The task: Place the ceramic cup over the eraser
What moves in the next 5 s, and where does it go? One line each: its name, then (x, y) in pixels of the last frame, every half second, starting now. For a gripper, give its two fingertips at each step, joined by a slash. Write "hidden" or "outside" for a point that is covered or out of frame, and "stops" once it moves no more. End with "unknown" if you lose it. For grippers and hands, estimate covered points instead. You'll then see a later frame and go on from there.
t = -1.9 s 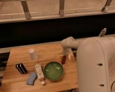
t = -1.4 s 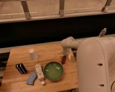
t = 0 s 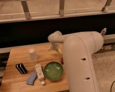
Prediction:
robot's right gripper: (49, 51)/(60, 54) (39, 46)/(51, 46) (38, 46)/(50, 45) (37, 45)/(49, 44) (31, 44)/(44, 42) (26, 48)/(39, 45) (25, 51)/(37, 47) (25, 52)/(36, 48) (26, 53)/(37, 49) (26, 54)/(37, 50) (26, 54)/(37, 51)

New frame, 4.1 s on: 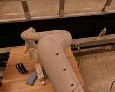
white cup: (33, 54) (33, 54) (33, 54) (33, 54) (33, 54) (32, 55) (33, 53) (34, 48) (34, 46) (31, 46) (29, 46)
robot's right gripper: (26, 53)/(37, 50) (26, 54)/(37, 50) (26, 54)/(37, 51) (27, 55)/(37, 52) (29, 55)/(35, 53) (31, 53)/(32, 53) (31, 51)/(32, 51) (33, 46)/(34, 46) (38, 43)/(38, 43) (36, 44)/(37, 43) (30, 44)/(30, 43)

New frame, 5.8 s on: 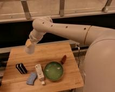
white cup: (30, 48) (29, 49) (26, 51) (24, 52) (23, 53) (20, 55) (18, 57) (17, 59) (18, 60) (19, 62) (19, 62)
robot's right gripper: (31, 45)/(31, 44) (30, 45)/(30, 45) (25, 48)/(26, 48) (24, 49)/(25, 48) (21, 51)/(21, 50) (19, 52)/(20, 51) (17, 53)/(18, 53) (15, 56)/(16, 55) (17, 58)/(18, 57) (18, 58)/(19, 58) (18, 59)/(19, 58)

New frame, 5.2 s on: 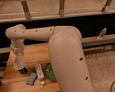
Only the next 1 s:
robot's right gripper: (18, 59)/(19, 58) (16, 60)/(19, 58) (13, 63)/(22, 55)

